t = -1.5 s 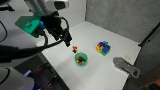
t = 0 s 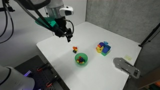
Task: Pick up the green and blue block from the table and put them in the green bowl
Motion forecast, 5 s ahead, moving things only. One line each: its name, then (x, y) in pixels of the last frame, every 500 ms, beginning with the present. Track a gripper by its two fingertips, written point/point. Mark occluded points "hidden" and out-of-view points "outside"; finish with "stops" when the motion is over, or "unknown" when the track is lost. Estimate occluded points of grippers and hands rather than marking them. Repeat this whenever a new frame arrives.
gripper: (69, 42)/(61, 38) (71, 42)/(63, 38) (72, 43)/(66, 40) (74, 46)/(68, 43) (75, 49)/(69, 46) (75, 50)/(70, 46) (75, 52)/(70, 49) (75, 53)/(70, 51) (76, 53)/(71, 51) (77, 53)/(72, 51) (77, 52)/(74, 51)

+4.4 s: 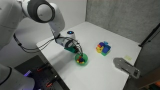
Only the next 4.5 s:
dark green and blue block: (74, 51) (75, 51) (77, 50) (80, 49) (83, 50) (84, 55) (84, 60) stops
gripper: (77, 53)/(72, 51) (76, 52)/(73, 51) (77, 51)/(74, 49) (80, 48)/(77, 47) (85, 50)/(82, 49) (86, 57)/(83, 54) (86, 56)/(80, 52) (84, 49)/(79, 45) (83, 39)/(77, 36) (77, 33)/(70, 29)

